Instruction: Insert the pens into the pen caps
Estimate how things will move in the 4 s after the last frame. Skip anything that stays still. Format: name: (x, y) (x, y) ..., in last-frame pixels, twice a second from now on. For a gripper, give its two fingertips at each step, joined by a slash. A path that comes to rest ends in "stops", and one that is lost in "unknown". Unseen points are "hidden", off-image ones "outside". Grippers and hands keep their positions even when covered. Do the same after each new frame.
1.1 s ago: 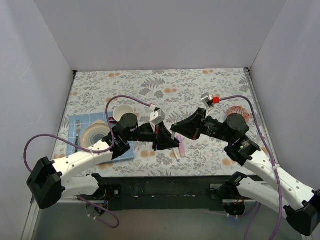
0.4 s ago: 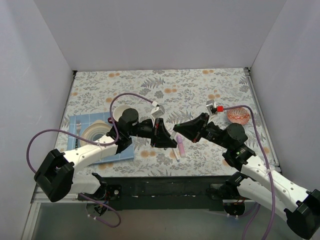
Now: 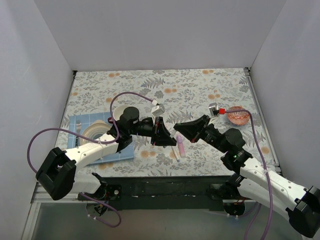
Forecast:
white pen with green tip: (169, 139) (167, 137) (163, 132) (162, 128) (162, 121) (162, 119) (157, 116) (160, 127) (164, 141)
green pen cap: hidden hidden (170, 119) (170, 115) (170, 108) (171, 106) (162, 104) hidden hidden
robot's left gripper: (176, 141)/(176, 142) (174, 139)/(174, 140) (170, 135)/(170, 136) (169, 130)/(169, 132) (170, 123)/(170, 124) (171, 119)/(171, 121) (167, 115)/(167, 116) (166, 138)/(168, 137) (158, 145)/(164, 143)
robot's right gripper: (174, 126)/(174, 126) (170, 125)/(170, 125) (166, 120)/(166, 120) (165, 116)/(165, 116) (164, 110)/(164, 110) (166, 109)/(166, 109) (160, 132)/(169, 127) (175, 136)/(188, 131) (175, 140)/(189, 136)

